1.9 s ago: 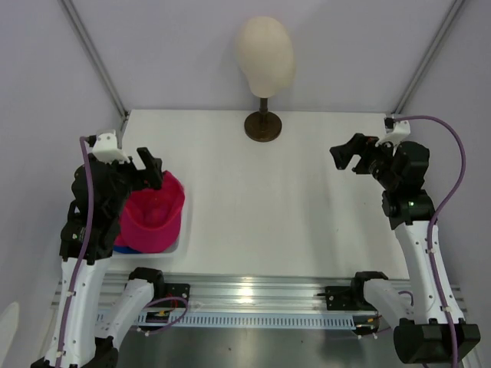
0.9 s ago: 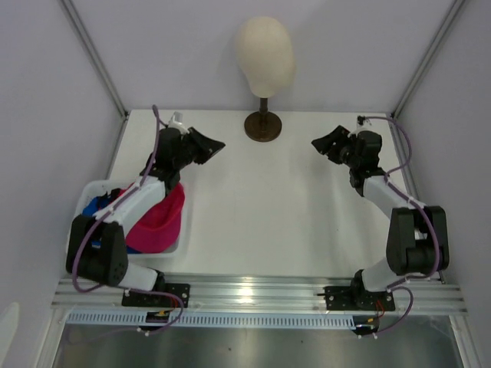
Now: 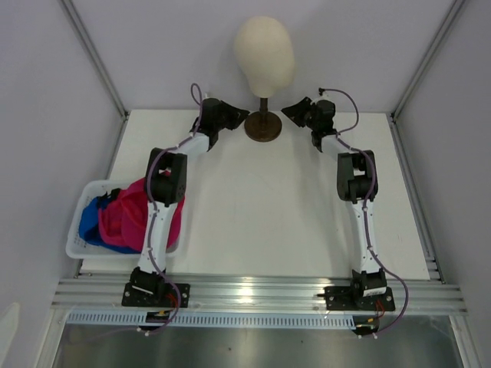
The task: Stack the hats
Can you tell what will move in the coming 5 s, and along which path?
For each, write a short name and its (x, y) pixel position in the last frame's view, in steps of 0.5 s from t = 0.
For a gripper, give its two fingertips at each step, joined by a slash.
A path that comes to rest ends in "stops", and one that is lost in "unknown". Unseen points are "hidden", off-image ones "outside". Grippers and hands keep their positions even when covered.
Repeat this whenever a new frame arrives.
cream mannequin head on wooden stand: (265, 79) (265, 79) (265, 79) (265, 79) (265, 79) (265, 79) (264, 80) (263, 90) (261, 101) (258, 124) (254, 140)
robot's left gripper: (248, 115)/(249, 113) (253, 115)/(254, 111) (250, 128)/(253, 120) (245, 128)/(249, 118) (243, 126)/(249, 115) (249, 121)/(253, 107) (260, 103)/(262, 98) (262, 109)/(263, 105) (265, 131)/(265, 129) (264, 152)/(265, 150) (262, 164)/(262, 163)
robot's right gripper: (283, 111)/(285, 113) (273, 116)/(277, 119) (270, 119)/(276, 123) (274, 123)/(284, 127) (272, 122)/(282, 127) (272, 118)/(282, 124) (270, 107)/(276, 111) (262, 106)/(267, 109) (259, 128)/(263, 132) (257, 149)/(261, 154) (255, 162)/(260, 166)

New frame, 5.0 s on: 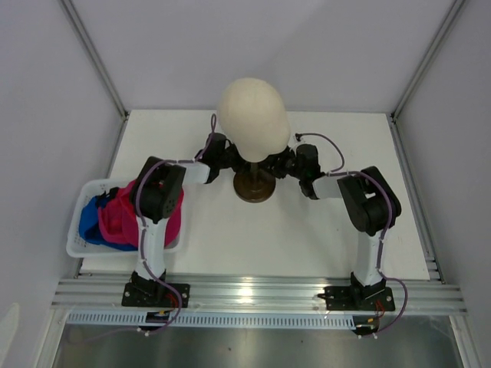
pink baseball cap: (152, 209) (152, 209) (152, 209) (152, 209) (152, 209) (152, 209) (153, 198) (149, 194) (149, 194) (154, 201) (154, 205)
robot's left gripper: (262, 164)/(263, 163) (240, 162)/(247, 154) (176, 153)/(192, 138) (107, 193)/(133, 174) (109, 225)/(135, 205) (114, 218)/(130, 203) (130, 207)/(130, 207) (119, 196)/(119, 196) (122, 206)/(122, 206) (130, 216)/(130, 216) (132, 217)/(132, 217)
robot's right gripper: (255, 162)/(260, 166) (268, 161)/(278, 170) (303, 155)/(322, 163) (324, 157)/(347, 159) (297, 174)/(318, 169) (295, 164)/(316, 159) (289, 169)/(307, 162) (253, 211)/(266, 186) (204, 238)/(205, 209) (175, 238)/(171, 212) (168, 248)/(162, 228)

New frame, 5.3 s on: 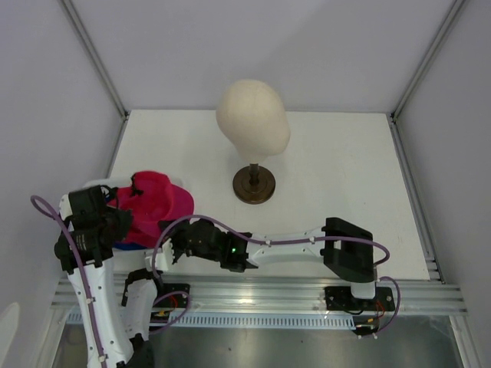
pink baseball cap: (153, 204) (162, 200) (190, 153) (225, 82) (231, 86) (233, 80) (243, 83) (254, 99) (259, 109) (261, 110) (262, 114)
robot's left gripper: (130, 218)/(130, 218) (110, 217)/(125, 188) (78, 182)/(104, 158) (73, 172)/(102, 150) (98, 166)/(125, 149) (109, 162)/(135, 147) (115, 164)/(140, 150) (116, 164)/(141, 150) (119, 164)/(144, 151) stops
robot's right gripper: (159, 223)/(159, 223) (167, 215)/(167, 215) (194, 138)/(194, 138) (248, 71)/(248, 71) (246, 78)/(246, 78) (257, 45)/(257, 45) (260, 80)/(260, 80) (276, 83)/(276, 83) (281, 97)/(281, 97) (288, 102)/(290, 116) (295, 112)/(297, 127)

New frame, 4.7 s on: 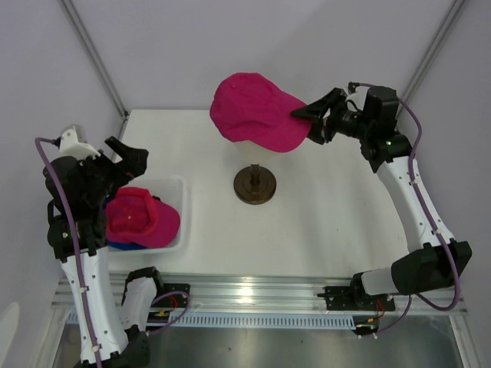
cream mannequin head on wooden stand: (255, 142) (255, 142) (255, 140) (256, 137) (261, 138) (261, 138) (260, 137) (259, 137) (261, 137) (263, 139) (264, 139)
pink baseball cap: (261, 112) (263, 115) (265, 111) (267, 105) (272, 107) (272, 108) (271, 106) (269, 103) (271, 105) (276, 109) (274, 110)
robot's left gripper: (121, 163)/(145, 150) (123, 162)/(147, 150) (124, 162)/(148, 149) (126, 162)/(149, 149) (127, 162)/(150, 150) (126, 164)/(150, 152) (127, 164)/(150, 152) (129, 162)/(152, 151) stops
robot's right gripper: (292, 113)/(294, 126) (296, 124)/(298, 136) (298, 120)/(298, 120) (304, 109)/(304, 109) (317, 96)/(318, 99) (317, 114)/(323, 132) (303, 120)/(307, 127) (301, 107)/(301, 107) (307, 104)/(307, 104) (313, 118)/(313, 118) (311, 123)/(311, 123)

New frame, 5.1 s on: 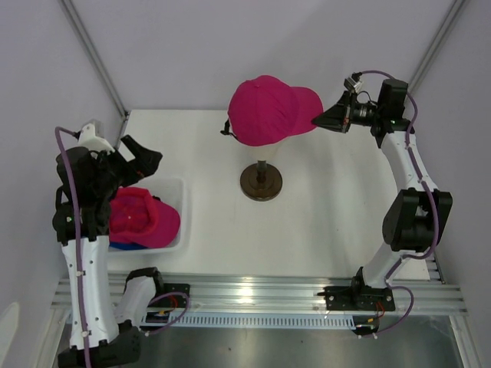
cream mannequin head on wooden stand: (265, 139) (265, 139) (265, 139) (264, 139) (261, 139) (259, 140) (259, 141) (261, 143) (262, 145) (254, 141) (251, 133)
pink baseball cap: (274, 110) (274, 110) (274, 110) (273, 110) (270, 111) (267, 112) (266, 112) (268, 116) (269, 120) (265, 114) (263, 104)
robot's left gripper: (137, 164)/(160, 154) (178, 146)/(197, 136) (210, 130)/(229, 121) (216, 131)/(231, 124) (224, 130)/(224, 130) (223, 127)/(223, 127) (224, 135)/(224, 135) (234, 141)/(234, 141) (236, 148)/(236, 148) (221, 127)/(221, 127) (218, 99)/(218, 99)
robot's right gripper: (312, 123)/(312, 123) (313, 120)/(313, 120) (313, 121)/(313, 121) (312, 120)/(312, 120) (310, 120)/(310, 120) (307, 109)/(307, 109) (306, 99)/(306, 99) (307, 94)/(307, 95) (305, 107)/(305, 107) (303, 124)/(303, 124) (290, 138)/(290, 138)

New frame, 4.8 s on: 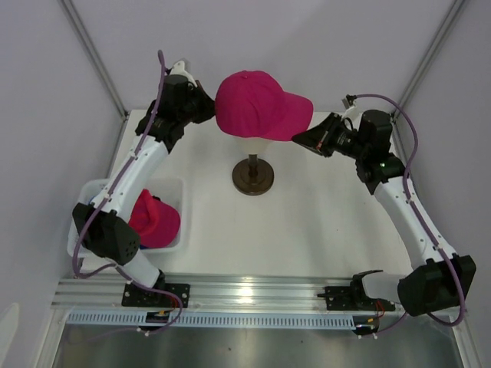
pink baseball cap: (264, 106) (261, 101) (257, 81) (254, 90) (258, 92) (261, 99) (263, 105) stops
robot's left gripper: (220, 106)/(220, 106) (217, 94)/(217, 94) (209, 78)/(209, 78) (203, 102)/(203, 102) (215, 99)/(215, 99) (215, 115)/(215, 115) (216, 122)/(216, 122) (220, 121)/(220, 121) stops
robot's right gripper: (293, 138)/(293, 138) (290, 129)/(290, 129) (290, 107)/(290, 107) (301, 92)/(301, 92) (310, 93)/(310, 93) (307, 105)/(307, 105) (304, 120)/(304, 120) (306, 109)/(311, 120) (312, 91)/(316, 101) (305, 89)/(309, 98) (302, 97)/(302, 98)

